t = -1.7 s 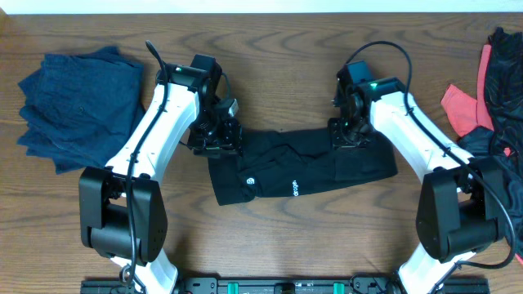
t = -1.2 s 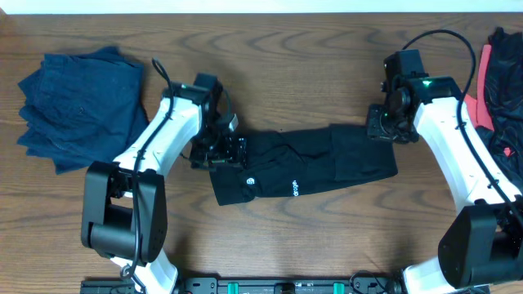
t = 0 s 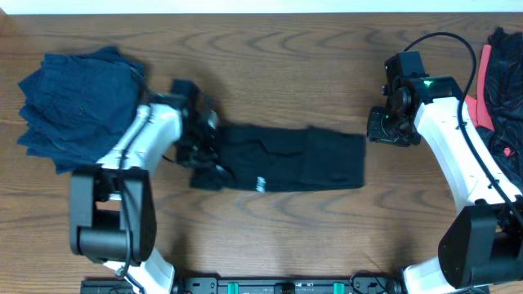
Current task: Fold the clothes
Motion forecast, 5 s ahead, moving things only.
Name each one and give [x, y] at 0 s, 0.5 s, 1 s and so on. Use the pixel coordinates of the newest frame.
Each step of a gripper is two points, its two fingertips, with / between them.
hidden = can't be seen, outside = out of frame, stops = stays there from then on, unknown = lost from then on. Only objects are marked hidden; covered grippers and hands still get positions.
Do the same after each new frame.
black shirt with white logo: [277, 158] [267, 153] [267, 152] [274, 154] [280, 156] [275, 152] [275, 152] [275, 152] [276, 153] [278, 153] [282, 155]
robot's left gripper: [213, 164]/[215, 164] [191, 139]/[193, 139] [261, 146]/[263, 147] [276, 150]/[278, 151] [273, 149]/[293, 160] [187, 104]/[217, 105] [217, 120]/[241, 121] [246, 127]/[266, 131] [266, 137]/[267, 137] [295, 137]/[297, 137] [286, 124]/[300, 129]
robot's right gripper: [375, 137]/[388, 139] [378, 137]/[391, 139] [379, 139]/[392, 142] [378, 140]/[393, 143] [377, 140]/[395, 143] [338, 119]/[356, 119] [310, 137]/[321, 136] [340, 142]/[352, 142] [345, 142]/[357, 143] [361, 145]/[373, 146] [364, 150]/[374, 152]

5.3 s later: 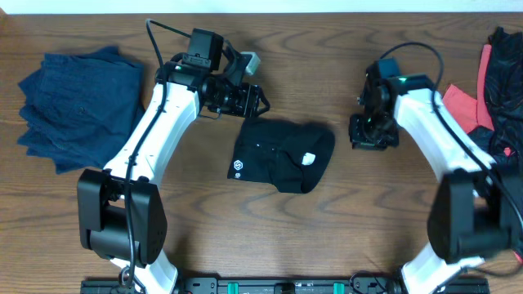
black shirt with white logo: [282, 154] [282, 154] [281, 156] [279, 162] [278, 166] [278, 166] [276, 167] [274, 167] [276, 167] stops
robot's left gripper: [250, 104]/[267, 108] [241, 105]/[260, 108] [240, 121]/[259, 123] [235, 155]/[246, 156] [222, 135]/[247, 136] [222, 121]/[249, 123] [225, 149]/[251, 151] [232, 184]/[253, 186] [214, 157]/[246, 160] [235, 130]/[265, 142] [253, 145]/[278, 155]
robot's right gripper: [355, 146]/[362, 147] [340, 127]/[345, 128] [325, 147]/[325, 147] [326, 129]/[327, 129] [338, 140]/[342, 140] [300, 168]/[303, 167] [298, 184]/[306, 180] [310, 136]/[322, 131] [315, 142]/[330, 137] [342, 132]/[363, 129] [352, 133]/[373, 132]

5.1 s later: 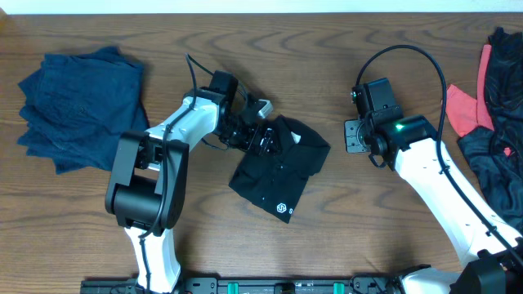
black shirt with white logo: [279, 167] [281, 167] [265, 150] [190, 96] [101, 58] [91, 73] [83, 84] [80, 85] stops
robot's left gripper: [257, 146]/[280, 155] [272, 155]/[277, 157] [267, 143]/[268, 144] [173, 72]/[175, 72] [80, 57]/[82, 56] [54, 84]/[69, 78] [26, 87]/[62, 66] [94, 37]/[134, 26] [174, 102]/[213, 102] [134, 110]/[181, 110] [126, 153]/[177, 154]
robot's right gripper: [352, 134]/[373, 132] [353, 136]/[374, 135] [354, 138]/[374, 137] [355, 140]/[375, 138] [355, 140]/[375, 138] [354, 139]/[375, 138] [348, 140]/[382, 138] [332, 122]/[373, 120] [352, 105]/[393, 110] [393, 117]/[440, 128] [409, 161]/[454, 177]

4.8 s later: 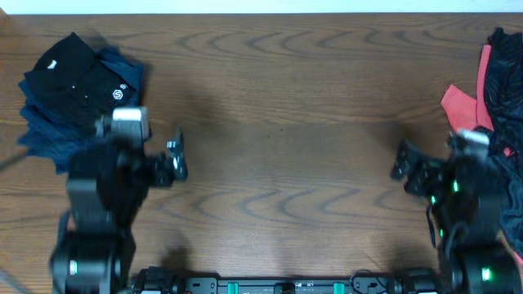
robot's left gripper: [127, 136]/[178, 137] [129, 163]/[178, 164] [130, 168]/[179, 169] [130, 168]/[179, 169] [130, 168]/[179, 169] [130, 168]/[179, 169] [130, 168]/[179, 169] [130, 168]/[179, 169] [130, 168]/[179, 170] [132, 188]/[179, 187] [141, 170]/[184, 169]
robot's right gripper: [404, 143]/[450, 156] [405, 185]/[449, 202] [403, 201]/[448, 218] [405, 202]/[451, 219] [391, 185]/[435, 192] [378, 164]/[423, 160] stops

